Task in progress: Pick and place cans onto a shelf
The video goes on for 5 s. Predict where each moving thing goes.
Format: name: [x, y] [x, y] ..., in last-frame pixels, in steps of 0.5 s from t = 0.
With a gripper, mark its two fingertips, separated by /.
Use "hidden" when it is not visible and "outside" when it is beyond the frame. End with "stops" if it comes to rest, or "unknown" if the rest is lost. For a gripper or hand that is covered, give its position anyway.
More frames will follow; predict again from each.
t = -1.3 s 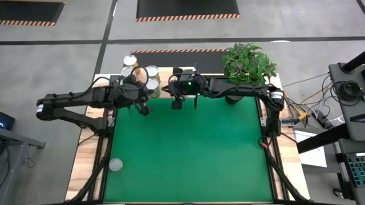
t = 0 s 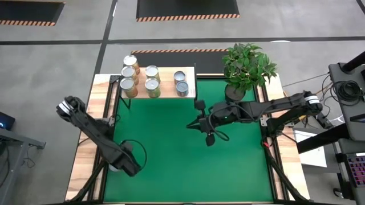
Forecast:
short silver can: [116, 165] hidden hidden hidden hidden hidden hidden hidden [163, 140] hidden hidden
robot's left gripper: [118, 163]/[118, 163] [118, 165]/[118, 165] [137, 161]/[137, 161] [144, 161]/[146, 162] [136, 158]/[149, 164] [135, 158]/[148, 164] [137, 158]/[147, 163] [143, 154]/[152, 161] [159, 130]/[165, 141] [165, 99]/[170, 111] [166, 83]/[171, 94]
robot's right gripper: [186, 126]/[186, 126] [186, 127]/[186, 127] [185, 127]/[185, 127] [185, 127]/[185, 127] [185, 127]/[185, 127] [186, 127]/[186, 127] [186, 127]/[186, 127] [186, 126]/[186, 126] [192, 124]/[192, 124] [201, 122]/[201, 122] [203, 122]/[203, 122]

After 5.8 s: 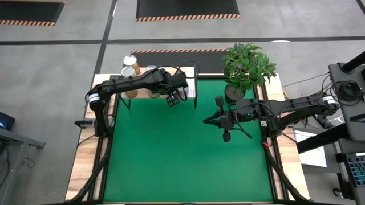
robot's left gripper: [167, 84]/[172, 94] [166, 83]/[171, 93] [165, 82]/[171, 93] [167, 79]/[173, 91] [168, 81]/[171, 87] [170, 83]/[170, 83] [169, 85]/[169, 85] [168, 89]/[168, 89] [168, 89]/[168, 89] [169, 88]/[169, 88] [173, 78]/[173, 78]

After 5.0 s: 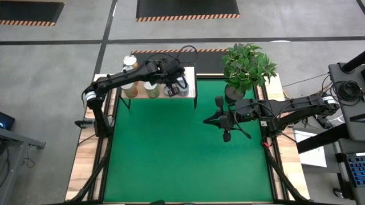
robot's left gripper: [173, 78]/[173, 78] [173, 77]/[173, 77] [175, 77]/[175, 77] [175, 79]/[175, 79] [177, 82]/[177, 82] [174, 77]/[174, 77] [174, 75]/[174, 75] [175, 75]/[175, 75] [175, 75]/[175, 75] [183, 82]/[183, 82] [184, 108]/[184, 108]

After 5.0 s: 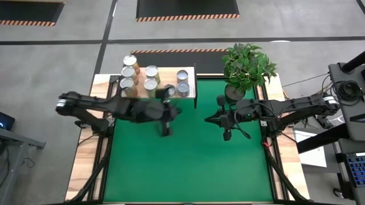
robot's left gripper: [184, 108]/[184, 108] [153, 119]/[153, 119] [134, 111]/[134, 111] [132, 113]/[132, 113] [138, 119]/[138, 119] [143, 123]/[143, 123] stops
robot's right gripper: [204, 120]/[204, 120] [208, 119]/[208, 119] [217, 118]/[217, 118] [225, 119]/[225, 119] [232, 120]/[232, 120] [230, 125]/[230, 125] stops

